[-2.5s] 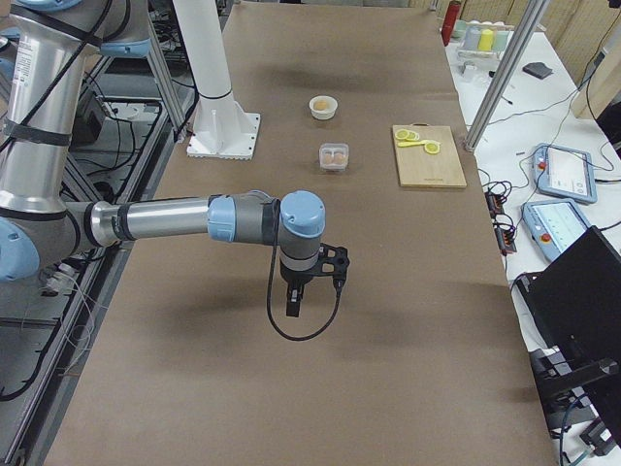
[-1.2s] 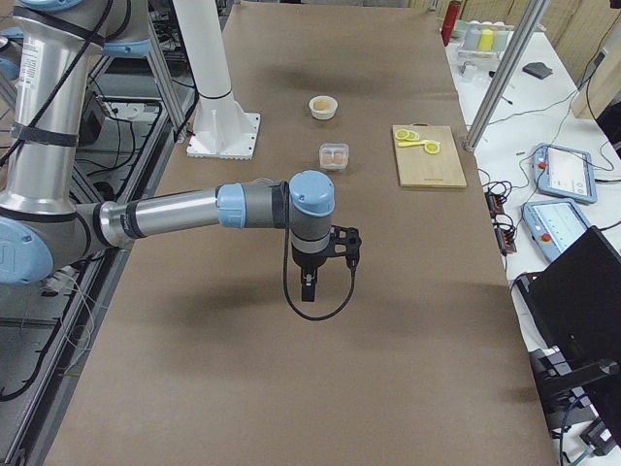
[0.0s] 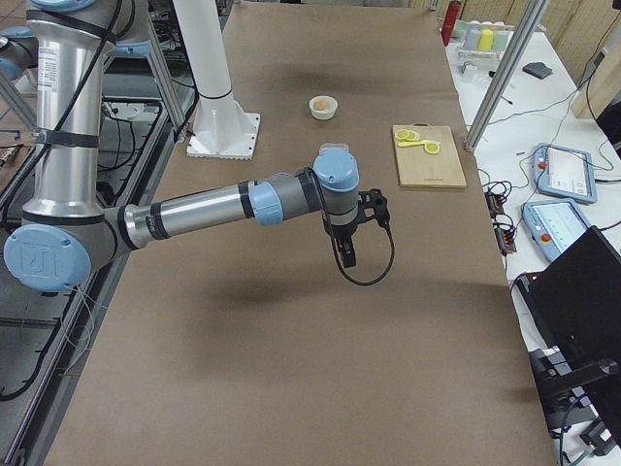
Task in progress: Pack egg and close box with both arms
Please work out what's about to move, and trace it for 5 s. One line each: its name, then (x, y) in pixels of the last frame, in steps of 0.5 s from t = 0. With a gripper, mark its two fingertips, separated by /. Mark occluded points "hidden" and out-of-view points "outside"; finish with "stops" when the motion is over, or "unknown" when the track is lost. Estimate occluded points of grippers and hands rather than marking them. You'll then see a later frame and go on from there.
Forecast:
robot's left gripper: outside outside (361, 11)/(358, 16) (349, 35)/(348, 40) (331, 65)/(334, 73) (322, 80)/(325, 91) (324, 86)/(324, 97) (324, 88)/(322, 99) (322, 91)/(319, 103) (321, 93)/(319, 105) (322, 98)/(320, 109)
robot's right gripper: (338, 234)/(346, 264) (359, 202)/(370, 228) (366, 174)/(374, 199) (364, 159)/(370, 182) (360, 157)/(364, 177) stops

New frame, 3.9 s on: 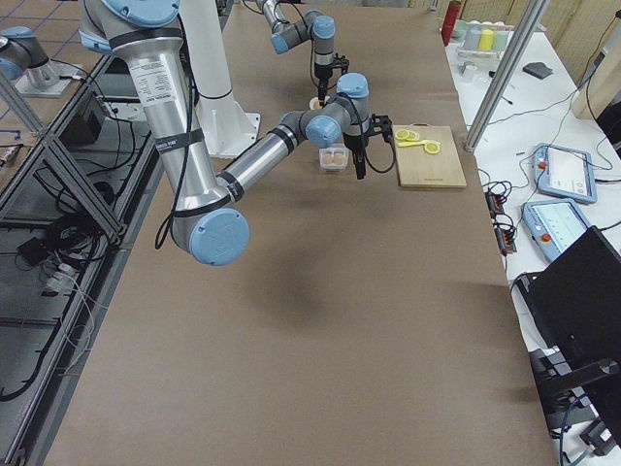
robot's left gripper: (322, 90)/(320, 102) (321, 93)/(319, 104) (321, 97)/(320, 107) (322, 100)/(320, 109) (319, 102)/(319, 108) (324, 97)/(323, 102) (332, 96)/(331, 100) (339, 105)/(336, 109) (342, 122)/(335, 125) (339, 133)/(331, 134) (333, 141)/(324, 143)

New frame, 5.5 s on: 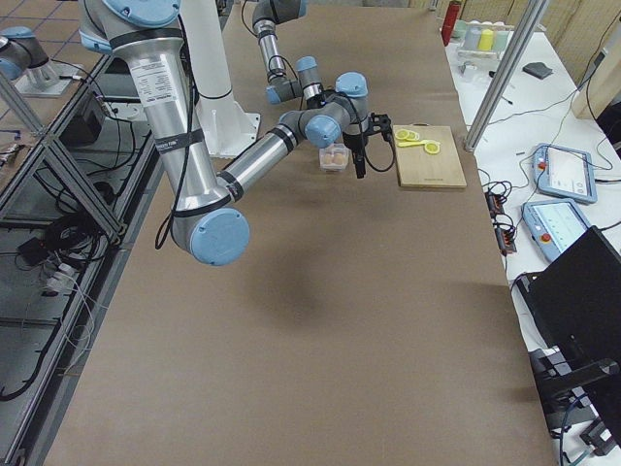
robot's left gripper: (332, 143)/(324, 145) (334, 144)/(325, 146) (334, 143)/(325, 145) (336, 140)/(324, 143) (346, 133)/(337, 136) (361, 110)/(352, 114) (371, 62)/(366, 64) (374, 25)/(372, 25) (376, 5)/(374, 6) outside outside
robot's right gripper: (356, 156)/(360, 177) (356, 156)/(360, 176) (356, 156)/(360, 176) (356, 156)/(360, 176) (356, 156)/(360, 176) (354, 156)/(358, 176) (346, 159)/(349, 175) (341, 167)/(341, 168) (336, 163)/(336, 163) (329, 148)/(329, 148) (324, 130)/(324, 130)

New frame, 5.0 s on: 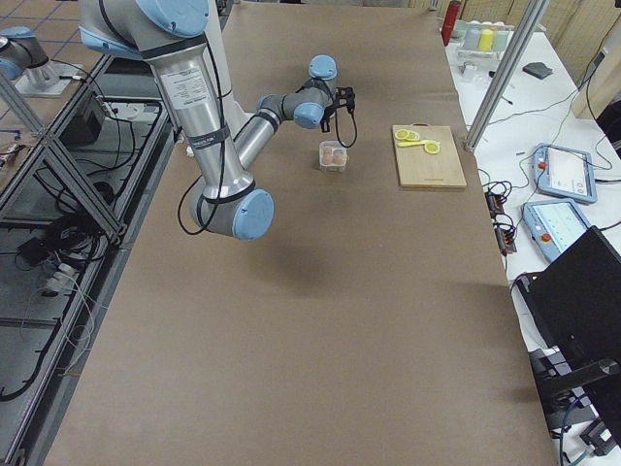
robot's right gripper: (324, 130)/(324, 130) (337, 128)/(337, 129) (362, 131)/(362, 148) (393, 167)/(398, 189) (405, 238)/(415, 266) (362, 297)/(367, 330) (338, 292)/(339, 326) (334, 288)/(333, 321) stops

